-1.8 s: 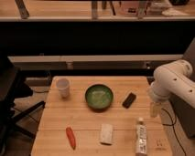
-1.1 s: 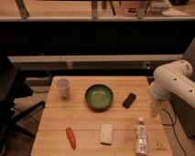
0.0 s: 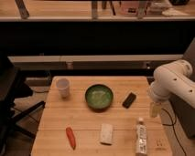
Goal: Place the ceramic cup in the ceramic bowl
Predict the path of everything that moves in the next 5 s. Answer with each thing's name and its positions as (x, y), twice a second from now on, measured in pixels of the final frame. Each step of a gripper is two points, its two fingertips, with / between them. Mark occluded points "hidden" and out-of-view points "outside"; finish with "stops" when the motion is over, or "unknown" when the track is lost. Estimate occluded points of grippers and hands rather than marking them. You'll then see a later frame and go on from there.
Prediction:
robot's right gripper: (152, 113)/(146, 91) (145, 108)/(138, 87) (138, 106)/(130, 84) (130, 103)/(120, 82) (119, 101)/(108, 81) (113, 99)/(100, 80) (107, 97)/(92, 79) (102, 94)/(86, 78) (98, 93)/(82, 77) (97, 92)/(81, 76) (95, 91)/(78, 76)

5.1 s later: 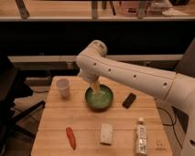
robot's right gripper: (95, 91)/(78, 77) (91, 91)/(74, 77) (88, 92)/(71, 80) (84, 93)/(66, 82) (81, 93)/(63, 83) (80, 93)/(62, 84) (80, 93)/(62, 85) (80, 95)/(63, 87) (80, 96)/(62, 89) stops

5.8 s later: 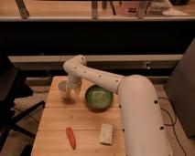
pale grey cup: (65, 89) (70, 89) (76, 89) (81, 87) (87, 86) (94, 85) (101, 85) (105, 85) (109, 85) (114, 86) (117, 87)
green ceramic bowl: (99, 97) (99, 97) (99, 97) (100, 97) (106, 98) (111, 98) (117, 100) (120, 100) stops
black rectangular bar: hidden hidden (129, 100) (129, 100) (129, 100) (130, 100) (133, 101) (136, 101) stops
robot's right gripper: (77, 96)/(65, 92) (75, 94)/(72, 93) (80, 91)/(79, 91) (85, 89)/(84, 88) (91, 88)/(90, 88) (99, 88)/(97, 88) (105, 88)/(104, 88) (109, 89)/(108, 88) (115, 89)/(114, 88) (119, 89)/(118, 88) (123, 90)/(121, 88)

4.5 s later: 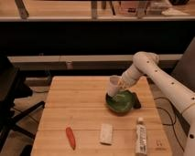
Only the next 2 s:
pale grey cup: (114, 86) (117, 87) (119, 88) (121, 91) (123, 94)
robot's right gripper: (119, 89)/(118, 88) (123, 90)/(121, 88) (126, 92)/(123, 90) (130, 96)/(120, 88) (135, 99)/(119, 85)

